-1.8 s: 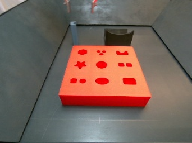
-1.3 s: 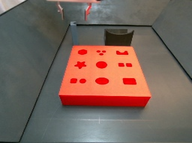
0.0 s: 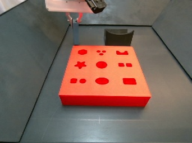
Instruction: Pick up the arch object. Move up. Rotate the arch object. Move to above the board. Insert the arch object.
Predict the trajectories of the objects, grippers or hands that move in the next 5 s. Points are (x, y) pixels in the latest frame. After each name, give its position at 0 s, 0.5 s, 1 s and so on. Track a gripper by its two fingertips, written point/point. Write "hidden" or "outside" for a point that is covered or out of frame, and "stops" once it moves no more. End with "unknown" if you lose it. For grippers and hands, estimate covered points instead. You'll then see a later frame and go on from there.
blue arch-shaped peg: (76, 32) (75, 31) (76, 23) (81, 12) (83, 5) (84, 4) (84, 14) (85, 21) (85, 26) (85, 30) (85, 33)
gripper: (80, 29)/(72, 29) (79, 29)/(71, 29) (79, 19)/(70, 18) (86, 6)/(77, 6) outside outside (89, 8)/(80, 8) (89, 21)/(81, 21) (89, 29)/(81, 29) (94, 29)/(76, 29) (95, 17)/(75, 17)

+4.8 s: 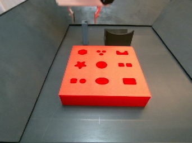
blue arch-shaped peg: (85, 33) (85, 33) (85, 33) (85, 33) (85, 33) (85, 33) (84, 31) (82, 30) (81, 28) (75, 16) (70, 5)
gripper: (95, 23)/(76, 23) (94, 15)/(75, 14) (93, 18)/(76, 14) (91, 19)/(78, 13) (88, 19)/(81, 13) (85, 20)/(84, 13) (84, 25)/(85, 18) (84, 36)/(85, 28) (81, 30)/(81, 26) (75, 17)/(76, 14) (69, 1)/outside

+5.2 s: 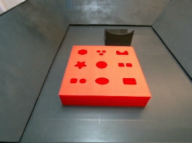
blue arch-shaped peg: (68, 0) hidden hidden hidden hidden hidden (99, 0) (108, 17) (117, 31) (120, 37) (122, 42)
gripper: outside outside outside outside outside outside outside (117, 16)/(103, 15) (124, 31)/(112, 31) (130, 40)/(119, 41) (131, 40)/(120, 40)

